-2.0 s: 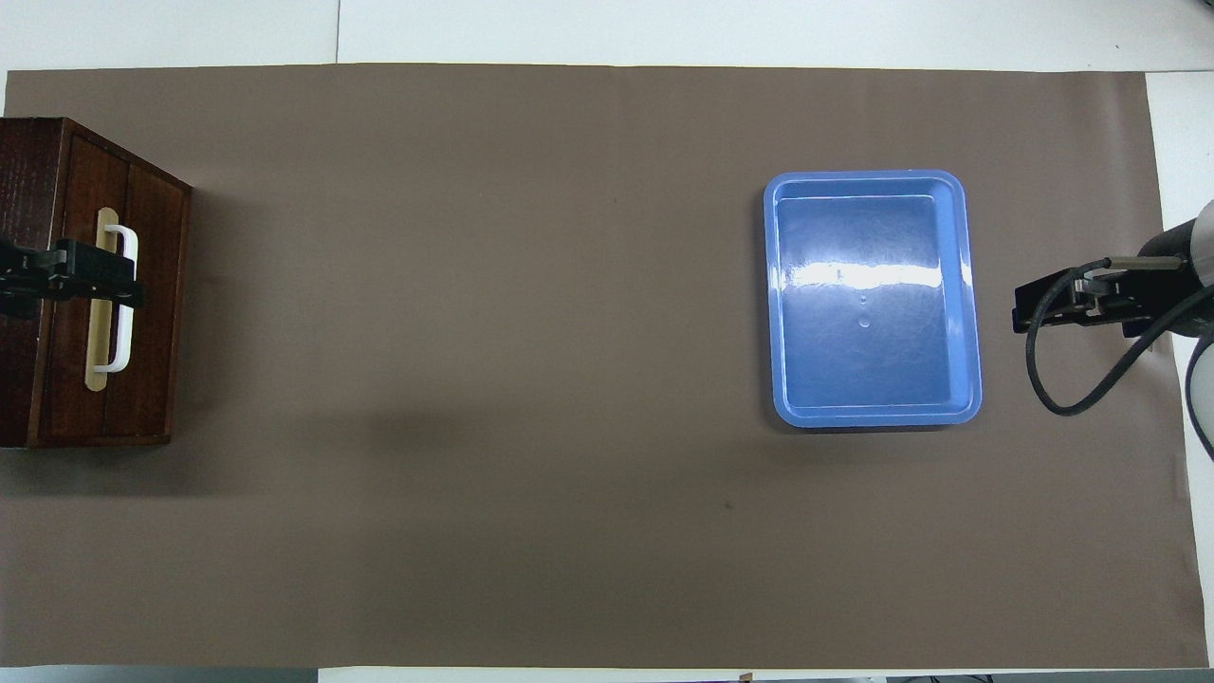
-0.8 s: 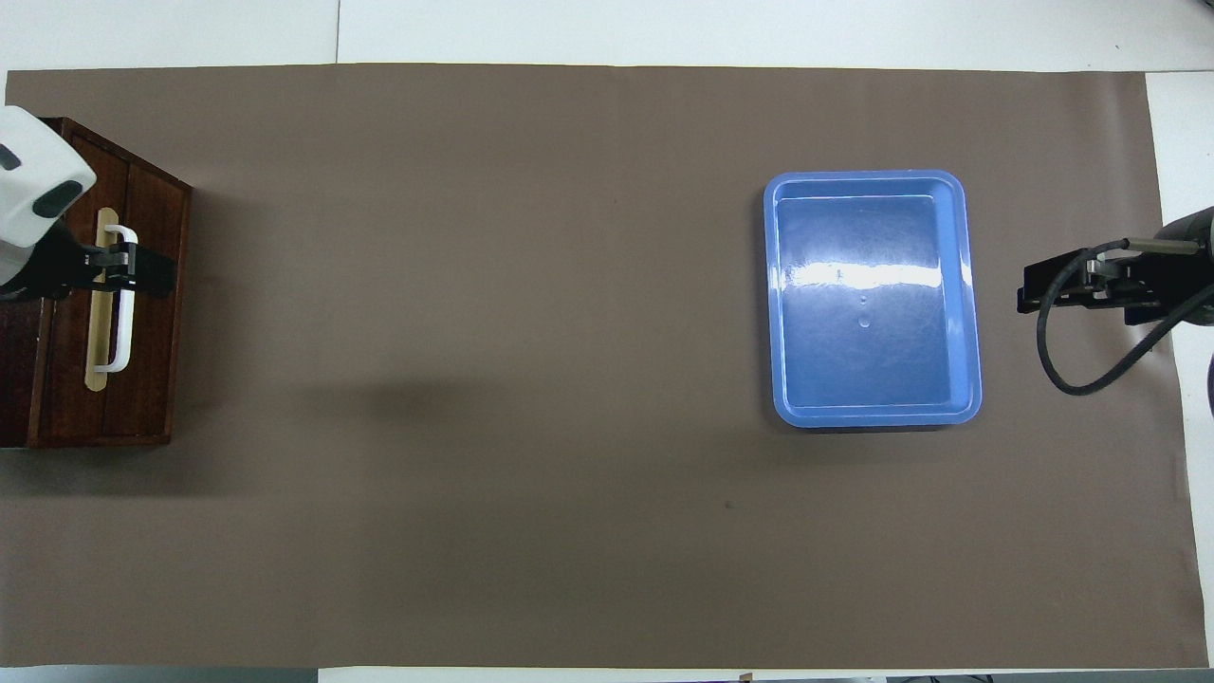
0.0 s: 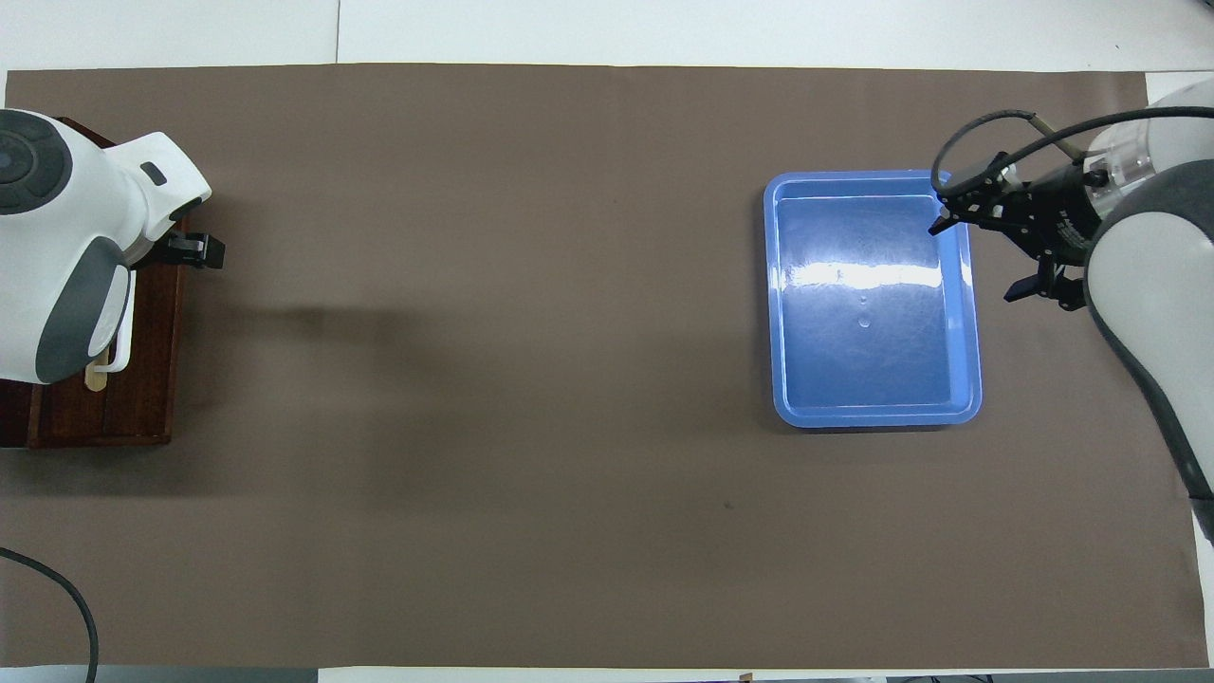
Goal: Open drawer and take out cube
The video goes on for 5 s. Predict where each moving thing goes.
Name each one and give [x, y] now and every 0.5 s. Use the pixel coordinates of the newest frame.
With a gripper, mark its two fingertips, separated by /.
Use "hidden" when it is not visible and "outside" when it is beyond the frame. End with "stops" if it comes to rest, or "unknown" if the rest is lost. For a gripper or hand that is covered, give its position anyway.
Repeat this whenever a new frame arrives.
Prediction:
wooden drawer with white handle: [106, 300] [106, 300] [131, 290] [145, 285] stops
robot's left gripper: [192, 257]/[101, 245] [220, 269]/[136, 261] [314, 250]/[234, 253] [336, 247]/[259, 252] [331, 207]/[248, 223] [169, 162]/[109, 227] [119, 192]/[104, 273] [112, 231]/[110, 310] [130, 248]/[127, 324] [141, 258]/[139, 316] [141, 262]/[140, 306]
robot's right gripper: [958, 285]/[900, 216] [853, 308]/[821, 227] [784, 312]/[763, 232] [742, 299]/[721, 221] [719, 285]/[709, 206] [712, 282]/[704, 203] [694, 291]/[685, 212] [691, 288]/[682, 208] [669, 298]/[658, 218] stops

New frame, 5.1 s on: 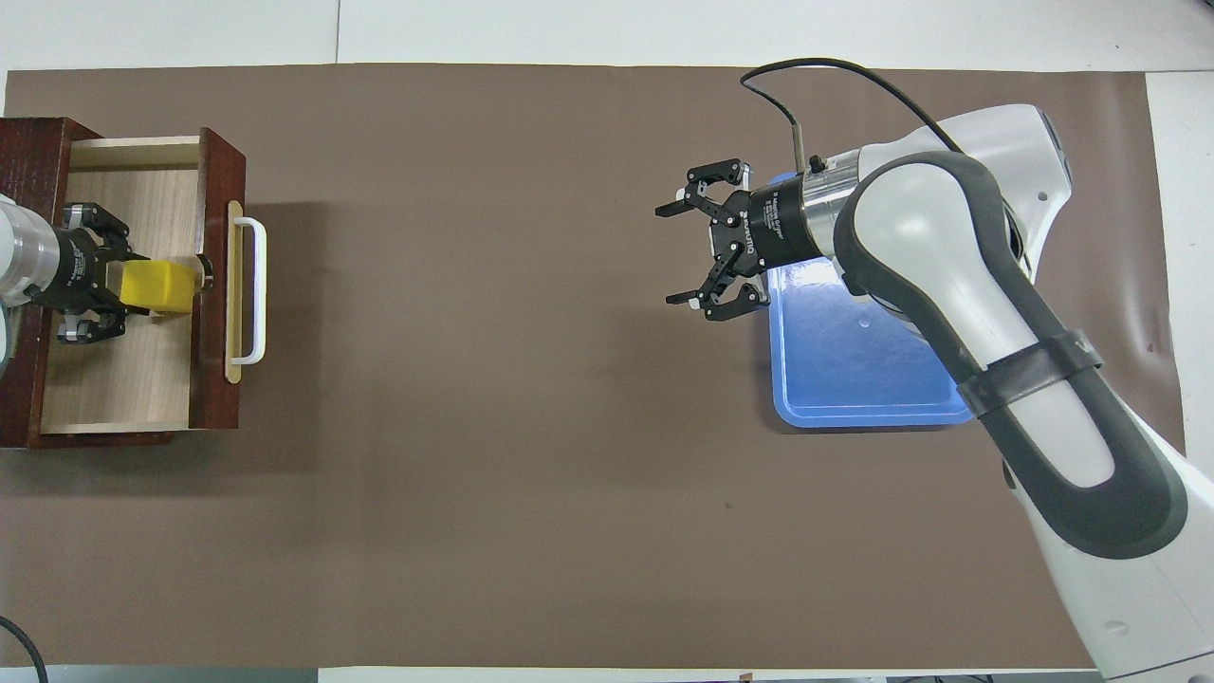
yellow cube: [157, 286] [185, 251] [273, 240] [374, 247] [437, 257] [468, 271] [503, 279] [516, 283] stops
robot's left gripper: [136, 253]/[135, 298] [124, 219]/[118, 270] [256, 209]/[255, 261] [357, 215]/[358, 266] [435, 239]/[435, 287] [443, 248]/[449, 294] [484, 257]/[490, 303] stops
robot's right gripper: [670, 296]/[660, 216] [670, 296]/[660, 216] [670, 295]/[660, 215] [653, 306]/[640, 226] [621, 309]/[607, 229] [585, 308]/[573, 229] [536, 320]/[528, 240] [537, 317]/[530, 238] [535, 311]/[528, 243] [527, 304]/[523, 257] [527, 303]/[523, 256]

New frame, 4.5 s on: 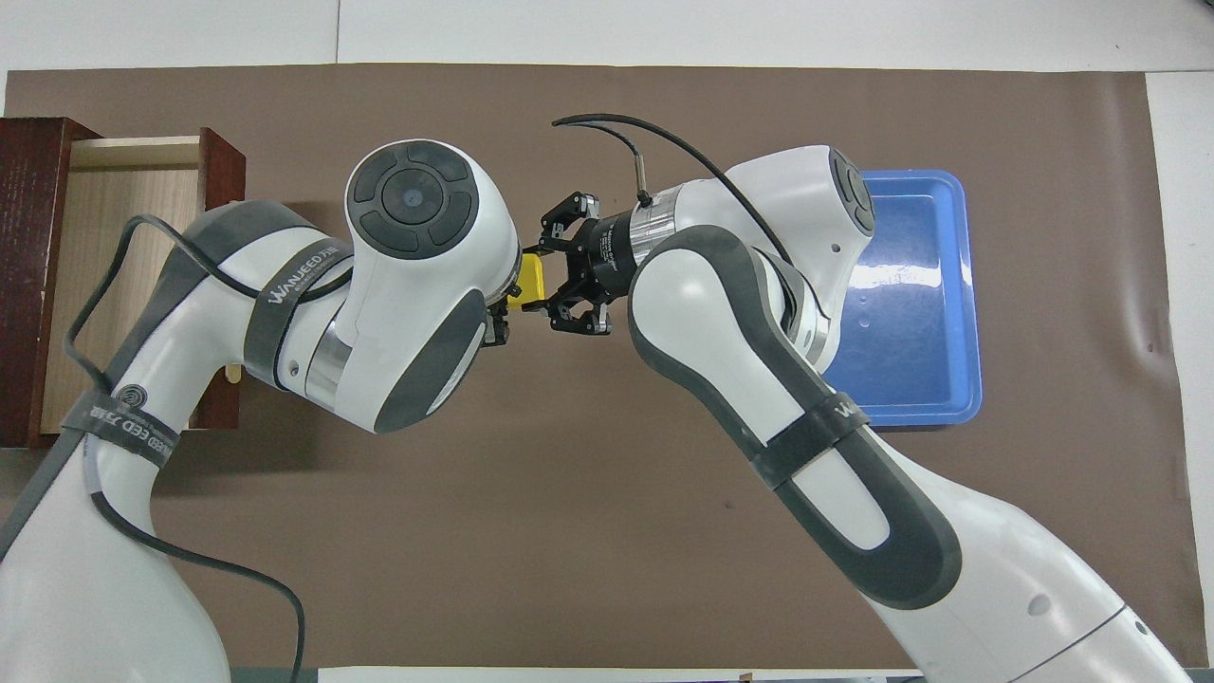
wooden drawer with white handle: [146, 285] [146, 285] [146, 285] [146, 285] [136, 286] [121, 290] [109, 298] stops
yellow cube: [518, 281] [517, 279] [517, 274] [558, 246] [706, 220] [821, 235] [856, 276] [862, 296] [866, 306] [874, 313] [874, 317]
robot's left gripper: [492, 258]/[498, 304] [491, 257]/[498, 303] [438, 234]/[451, 312] [314, 215]/[322, 291] [230, 220]/[226, 293] [127, 220]/[113, 295] [109, 223]/[91, 297] [94, 214]/[53, 291] [78, 297]/outside [102, 300]/[2, 321] [117, 301]/[17, 312]
robot's right gripper: [527, 304]/[523, 257] [527, 303]/[523, 256] [525, 297]/[521, 251] [569, 266]/[566, 219] [759, 224]/[757, 179] [841, 263]/[842, 223] [868, 298]/[868, 260] [866, 316]/[864, 278] [872, 327]/[869, 289] [880, 332]/[876, 293] [896, 347]/[885, 283]

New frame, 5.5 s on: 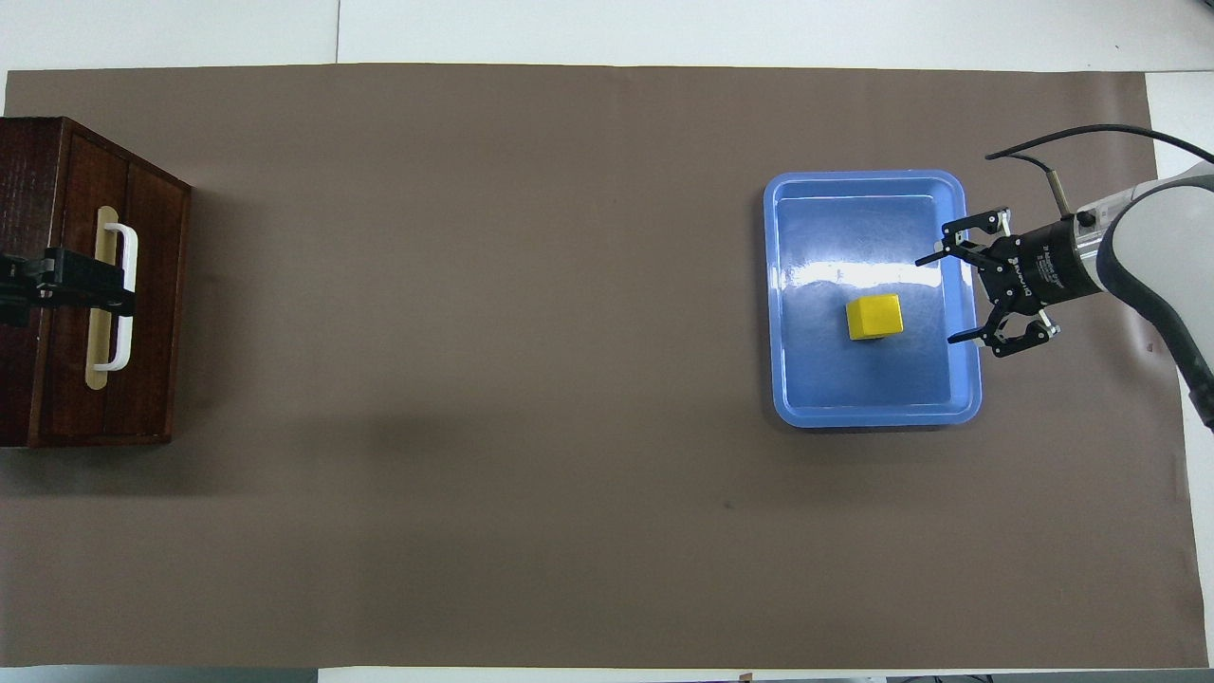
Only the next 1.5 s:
robot's right gripper: [948, 334]/[919, 264] [1024, 346]/[959, 279] [1125, 356]/[1023, 333] [1134, 329]/[1031, 332]

